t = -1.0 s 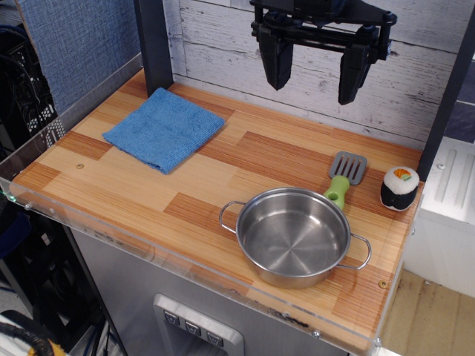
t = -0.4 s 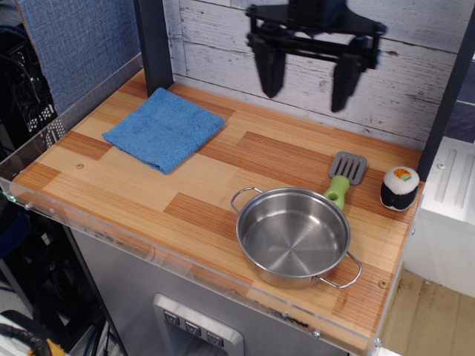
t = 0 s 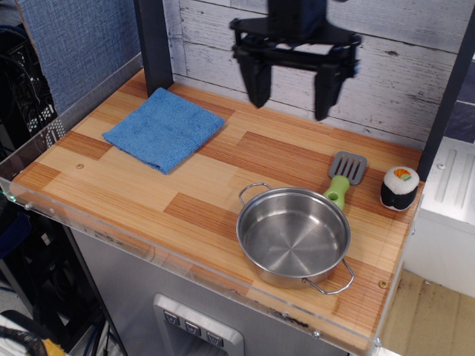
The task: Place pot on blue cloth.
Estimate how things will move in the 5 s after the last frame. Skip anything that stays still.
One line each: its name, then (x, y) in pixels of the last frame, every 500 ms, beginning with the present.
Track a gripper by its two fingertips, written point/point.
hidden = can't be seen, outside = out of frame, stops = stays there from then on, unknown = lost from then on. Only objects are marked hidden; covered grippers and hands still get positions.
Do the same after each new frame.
steel pot: (293, 237) (293, 237) (293, 237) (293, 237) (299, 236) (295, 222) (286, 185) (219, 109) (147, 92) (136, 102) (142, 119)
black gripper: (259, 106)/(321, 120) (259, 175)/(319, 194) (308, 220)/(372, 250) (315, 251)/(370, 283) (326, 257)/(367, 283) (329, 253)/(345, 264) (329, 208)/(344, 217) (259, 120)/(272, 126) (183, 103)/(196, 108) (169, 112)/(181, 117) (174, 128)/(186, 133)

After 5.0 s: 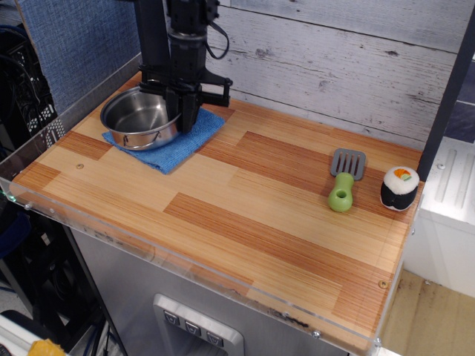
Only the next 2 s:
steel pot: (142, 119) (158, 118) (173, 116) stops
blue cloth: (164, 130) (174, 131) (186, 131) stops
black gripper: (174, 128)/(186, 133) (184, 123)/(205, 128) (186, 113)/(225, 119) (184, 78)/(239, 84) (215, 76)/(271, 85)

